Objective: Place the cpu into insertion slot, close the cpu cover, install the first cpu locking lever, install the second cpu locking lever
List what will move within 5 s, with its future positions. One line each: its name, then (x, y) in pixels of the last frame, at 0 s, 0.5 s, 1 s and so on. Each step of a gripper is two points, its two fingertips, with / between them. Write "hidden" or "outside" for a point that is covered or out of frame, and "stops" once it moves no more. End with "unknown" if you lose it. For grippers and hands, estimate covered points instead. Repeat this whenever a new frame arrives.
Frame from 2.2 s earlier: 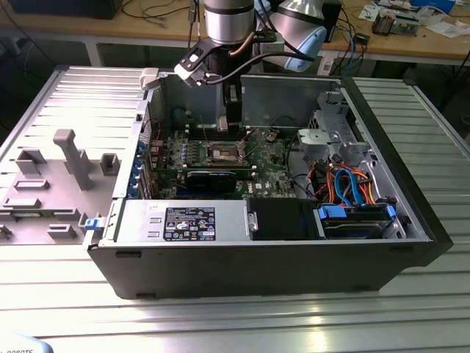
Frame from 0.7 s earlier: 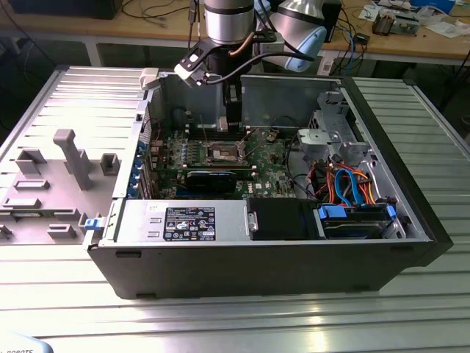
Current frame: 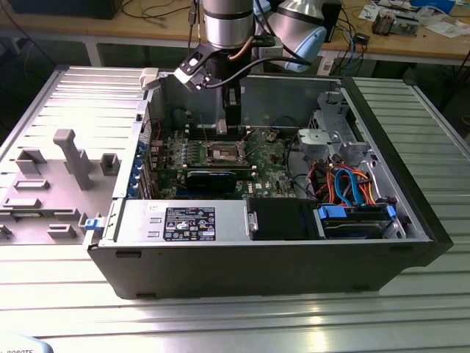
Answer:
silver square CPU: (229, 126) (227, 132) (226, 138) (225, 141) (225, 145) (224, 149) stops
gripper: (232, 136)/(231, 122) (231, 141)/(229, 127) (229, 146)/(228, 133) (229, 150)/(227, 137) (227, 154)/(226, 141) (227, 158)/(226, 145) stops

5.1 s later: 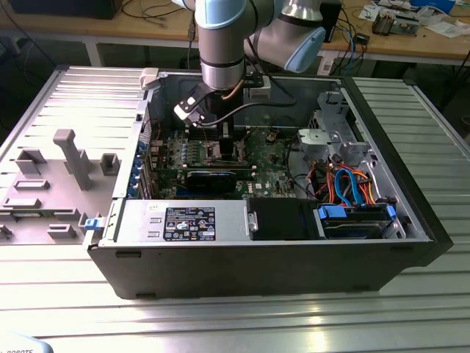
gripper: (227, 160)/(226, 147) (227, 160)/(226, 147) (227, 161)/(226, 148) (227, 161)/(226, 148) (227, 162)/(226, 146) (227, 161)/(226, 146) (227, 158)/(226, 143) (227, 152)/(226, 138) (227, 148)/(226, 143) stops

